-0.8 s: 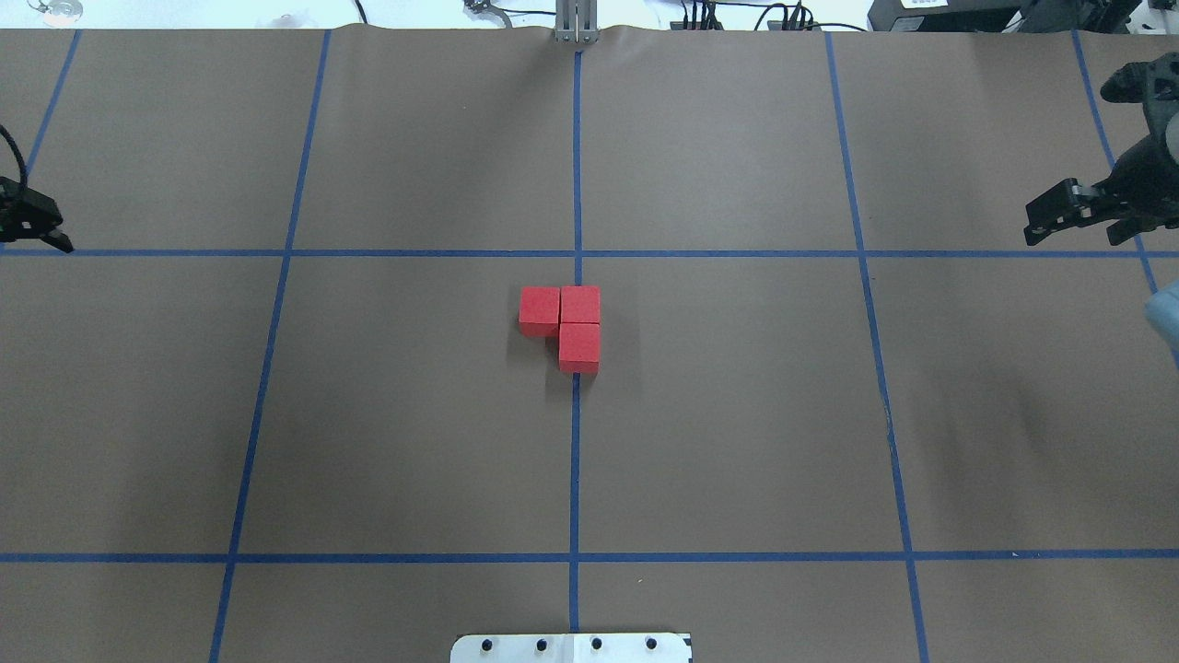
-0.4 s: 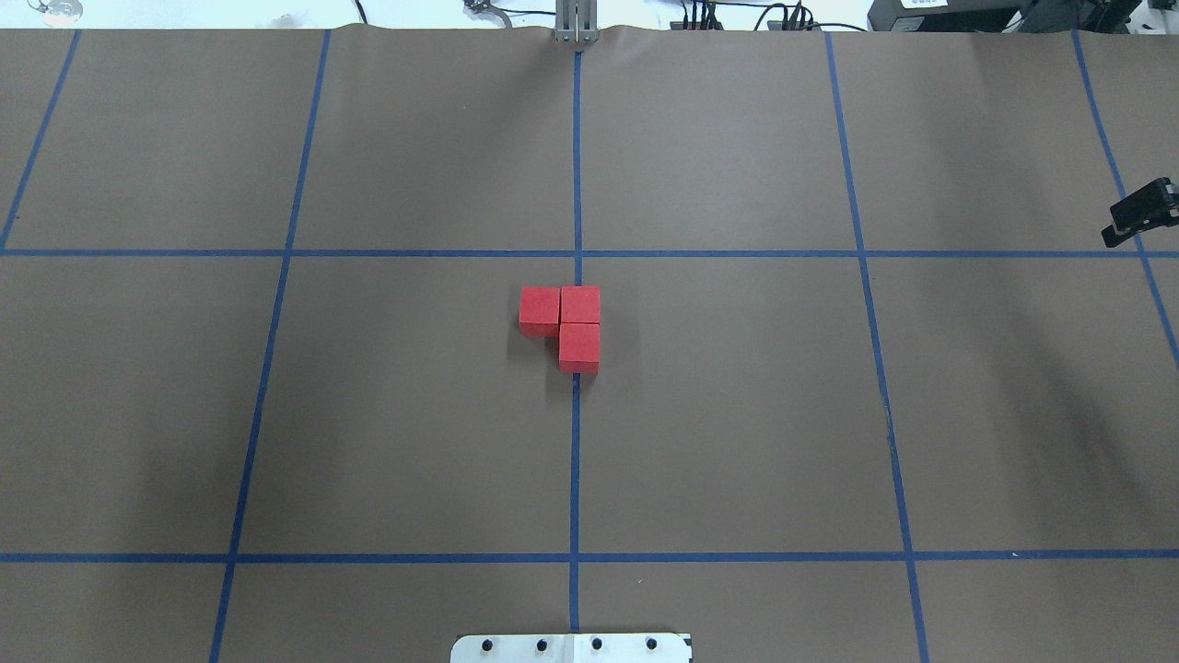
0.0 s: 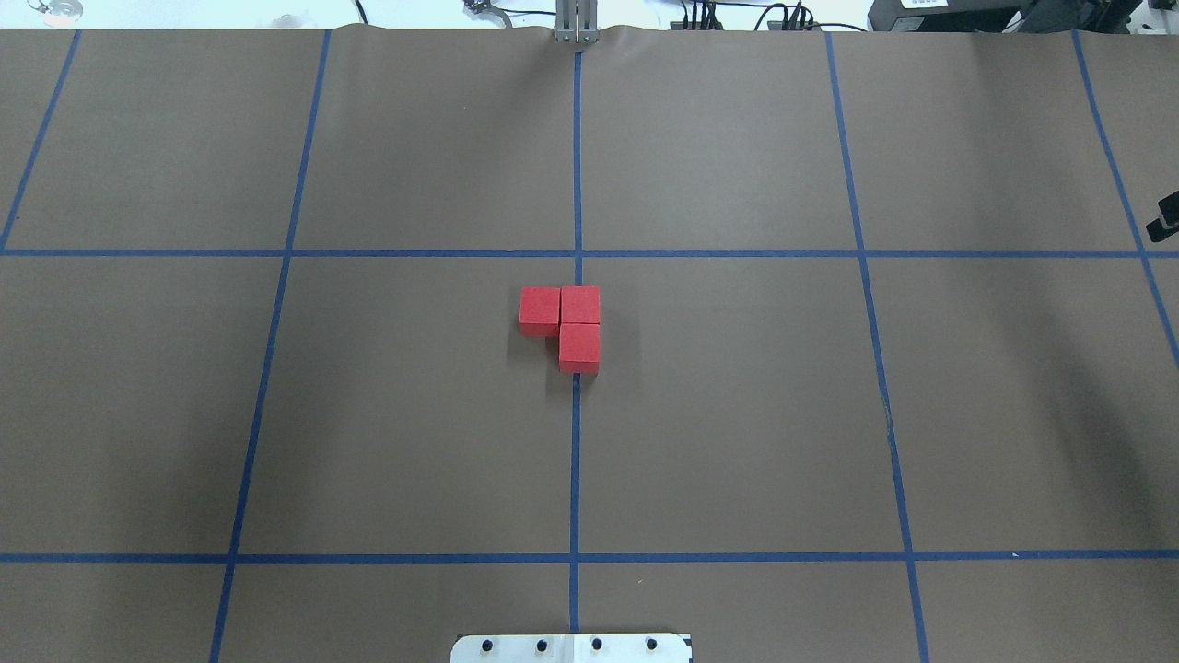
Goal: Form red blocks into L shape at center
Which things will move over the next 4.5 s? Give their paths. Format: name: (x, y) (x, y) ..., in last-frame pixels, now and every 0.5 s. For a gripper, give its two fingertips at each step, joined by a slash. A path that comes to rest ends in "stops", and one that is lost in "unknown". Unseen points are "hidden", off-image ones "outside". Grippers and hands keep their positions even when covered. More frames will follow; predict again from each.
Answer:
robot's right gripper: (1156, 235)/outside outside outside outside outside outside outside outside outside outside

